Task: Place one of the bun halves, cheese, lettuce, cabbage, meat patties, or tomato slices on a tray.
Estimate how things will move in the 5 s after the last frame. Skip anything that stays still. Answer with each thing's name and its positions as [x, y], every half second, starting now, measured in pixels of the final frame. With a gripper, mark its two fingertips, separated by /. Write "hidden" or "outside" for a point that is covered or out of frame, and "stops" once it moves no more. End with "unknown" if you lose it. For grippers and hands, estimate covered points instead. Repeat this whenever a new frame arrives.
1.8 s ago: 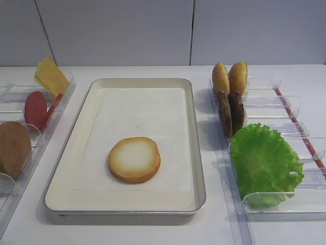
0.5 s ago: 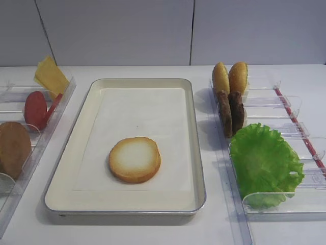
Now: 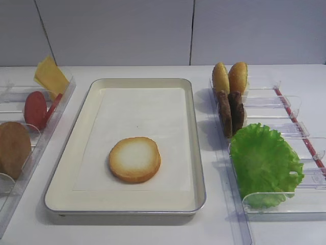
round green lettuce leaf: [263, 163] [263, 163] [263, 163] [262, 163] [262, 162] [249, 156] [202, 141] [155, 127] [130, 142] [118, 153] [127, 155]
black robot gripper: outside outside outside [264, 159]/[273, 153] [264, 157]/[270, 152] [255, 152]/[258, 147] [206, 136]/[209, 130] [157, 121]/[160, 115] [133, 136]/[137, 131] [127, 147]/[132, 144] [142, 149]/[147, 146]

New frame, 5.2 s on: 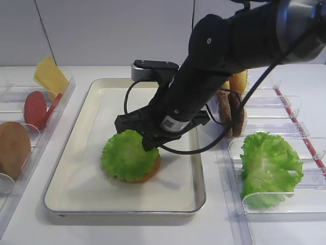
black robot gripper: [146, 149]/[150, 146] [143, 148]/[158, 144] [149, 145]/[174, 138] [152, 130]/[180, 124] [145, 110]/[176, 106] outside outside outside outside outside outside

